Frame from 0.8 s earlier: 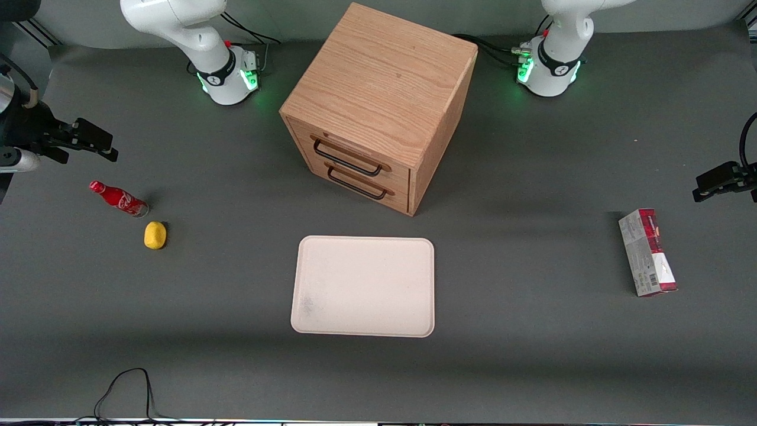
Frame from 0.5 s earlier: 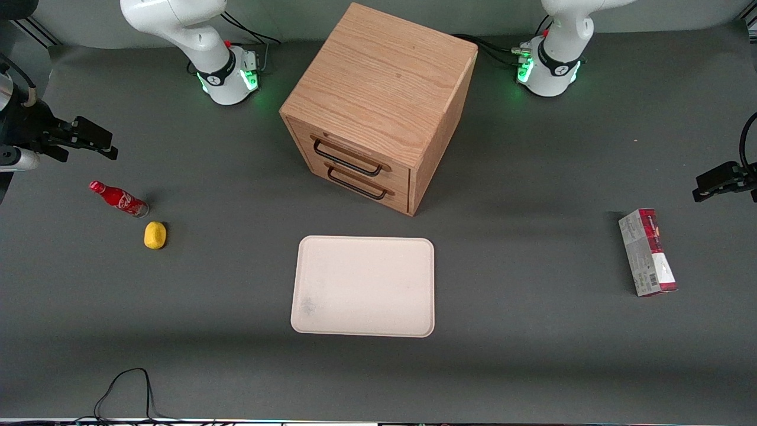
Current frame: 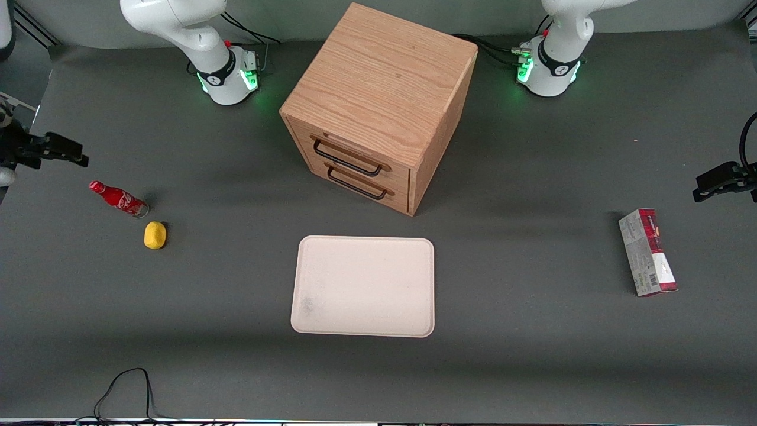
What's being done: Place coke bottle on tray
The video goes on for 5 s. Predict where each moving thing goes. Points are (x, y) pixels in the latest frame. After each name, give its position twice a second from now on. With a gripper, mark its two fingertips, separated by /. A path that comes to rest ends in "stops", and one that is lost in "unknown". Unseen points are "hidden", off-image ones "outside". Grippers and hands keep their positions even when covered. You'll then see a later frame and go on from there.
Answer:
red coke bottle: (121, 200) (121, 200) (121, 200) (121, 200) (121, 200) (121, 200) (121, 200) (115, 203) (118, 210) (175, 223) (241, 256)
gripper: (44, 165)/(87, 163) (55, 181)/(90, 177) (88, 185)/(119, 181) (88, 188)/(120, 184) (98, 190)/(115, 188) (100, 192)/(115, 189) (102, 194)/(114, 192) (100, 194)/(112, 191) (84, 204)/(99, 200) (139, 213)/(156, 208) (247, 260)/(263, 256)

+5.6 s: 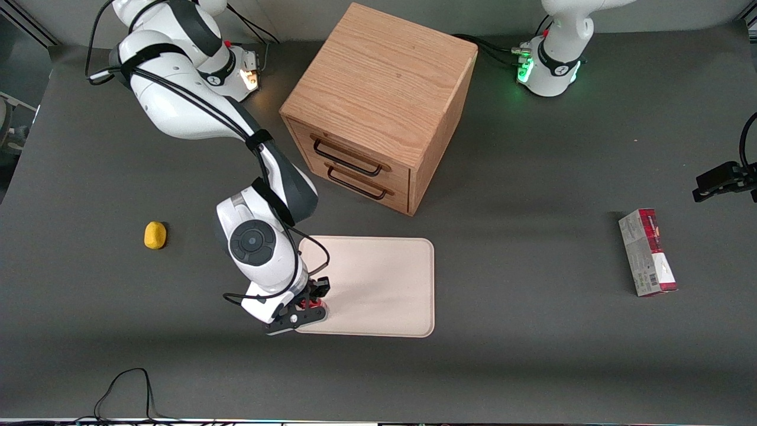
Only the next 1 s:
gripper: (302, 303)/(315, 300) (287, 308)/(322, 300) (227, 281)/(269, 278)

